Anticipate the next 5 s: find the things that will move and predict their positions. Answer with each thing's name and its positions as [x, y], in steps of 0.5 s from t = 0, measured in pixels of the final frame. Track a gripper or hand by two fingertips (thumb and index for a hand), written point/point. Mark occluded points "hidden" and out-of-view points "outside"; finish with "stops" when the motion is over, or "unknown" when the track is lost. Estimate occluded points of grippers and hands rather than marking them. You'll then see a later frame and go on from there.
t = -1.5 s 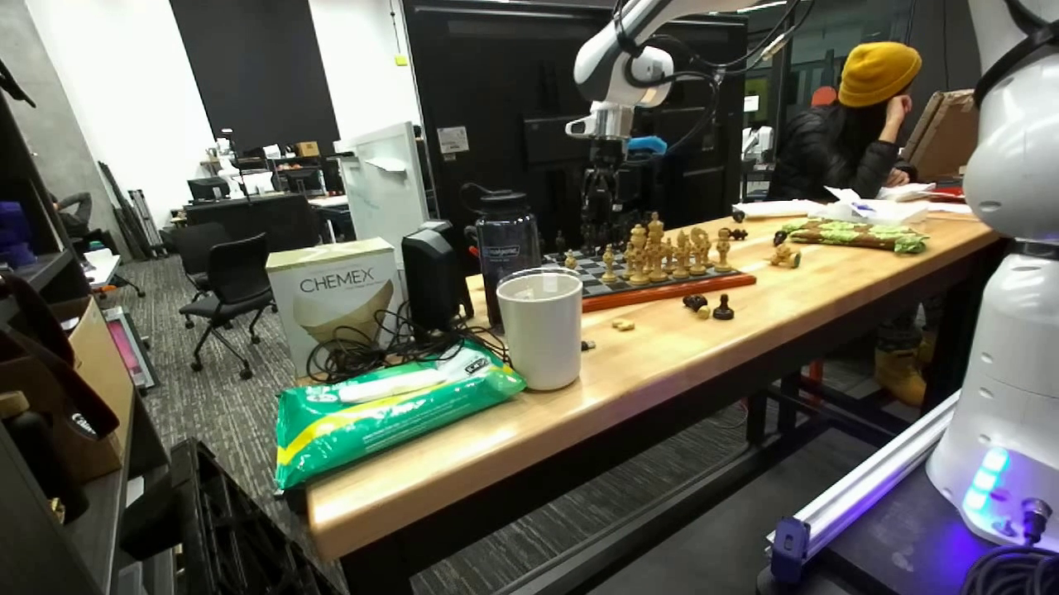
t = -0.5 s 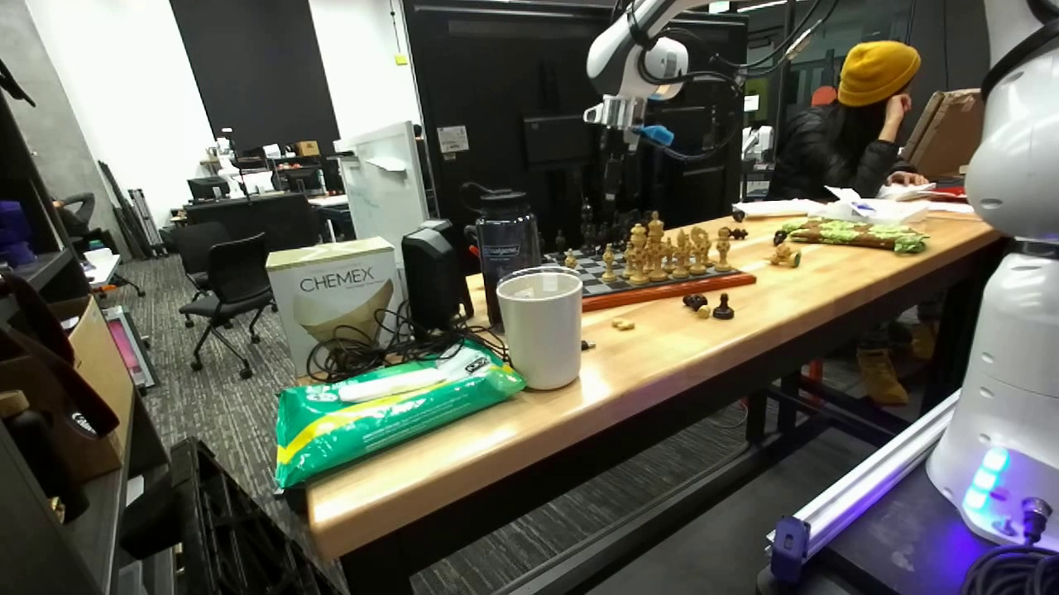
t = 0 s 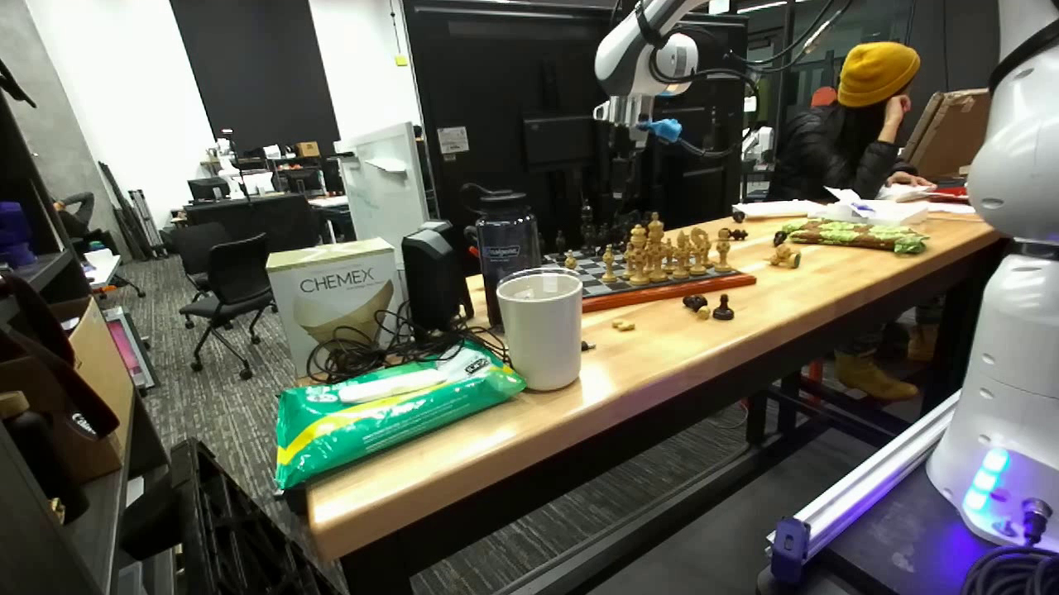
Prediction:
gripper: [624, 201]/[618, 209] [625, 203]/[615, 212] [634, 209]/[613, 220] [640, 206]/[617, 218] [645, 213]/[617, 222] [648, 213]/[616, 222] [644, 218]/[612, 226] [643, 227]/[614, 234] [635, 237]/[623, 239] [631, 236]/[622, 238] [615, 226]/[605, 228]

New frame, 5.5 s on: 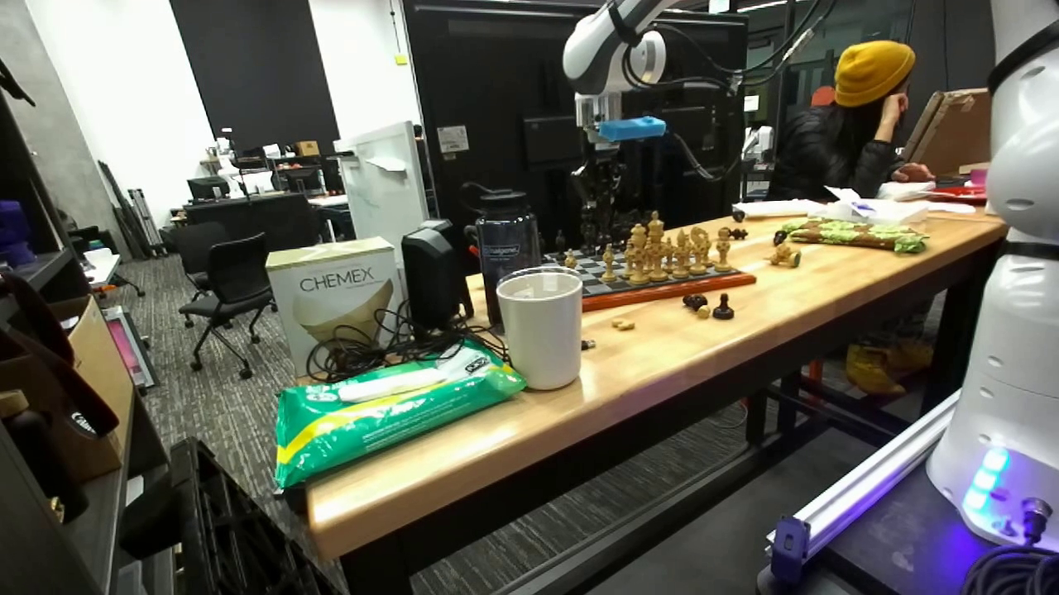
gripper: [606, 217]/[597, 219] [606, 222]/[598, 224] [597, 223]/[588, 225] [586, 225]/[578, 227] [579, 224]/[571, 226] [574, 224]/[566, 226] stops

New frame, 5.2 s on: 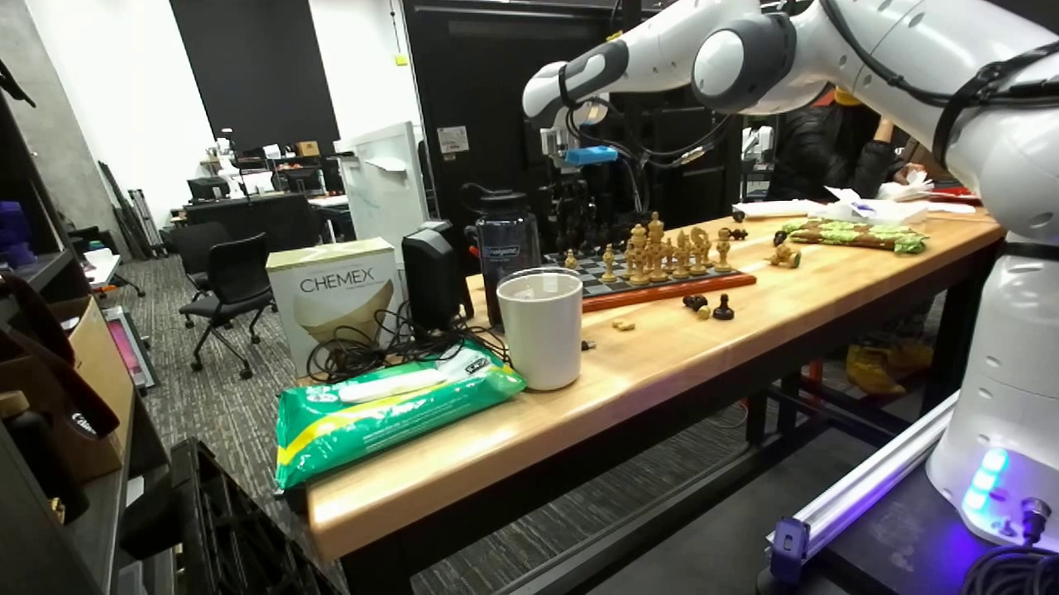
black chess piece: [574, 241] [574, 241] [573, 240] [573, 238] [566, 231] [558, 210] [555, 194] [553, 185] [555, 190] [562, 201] [574, 209]
gripper: [577, 225]/[559, 231] [576, 227]/[561, 232] [575, 226]/[562, 230] [573, 225]/[562, 228] [567, 220]/[556, 223] [557, 201]/[548, 204] [560, 178]/[545, 182] [564, 171]/[539, 175] [569, 178]/[543, 183] [573, 189]/[548, 195] [587, 195]/[564, 200]

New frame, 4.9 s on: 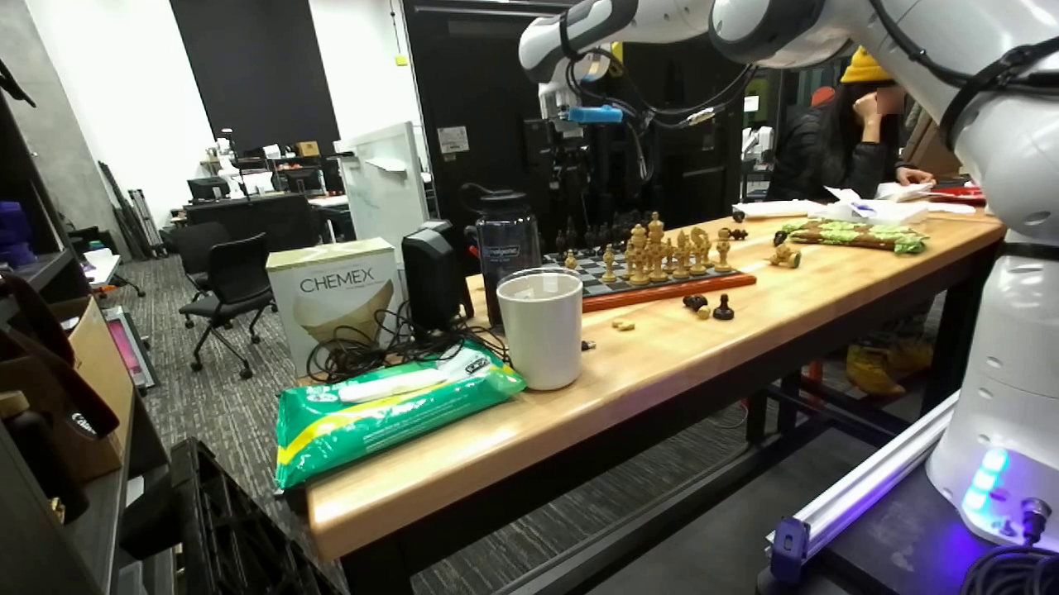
black chess piece: [572, 207] [581, 223] [587, 237] [588, 240] stops
hand on the right: [918, 178]/[933, 180] [909, 175]/[920, 174] [901, 172]/[909, 169] [905, 171]/[914, 170] [897, 166]/[907, 161] [899, 168]/[909, 165] [908, 172]/[918, 171] [914, 174]/[925, 175] [918, 175]/[929, 177] stops
gripper: [585, 194]/[561, 199] [595, 208]/[578, 213] [596, 220]/[585, 225] [596, 223]/[588, 227] [596, 229]/[590, 232] [594, 235]/[592, 237] stops

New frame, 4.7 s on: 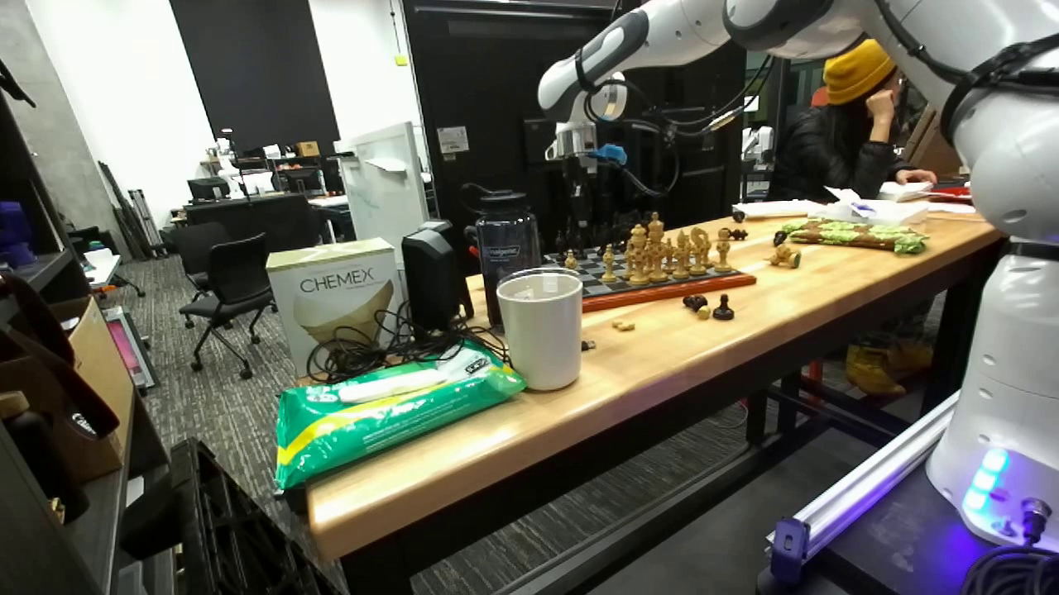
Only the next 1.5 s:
gripper: [587, 237]/[586, 237] [586, 234]/[584, 236] [586, 218]/[579, 221] [592, 190]/[575, 194]

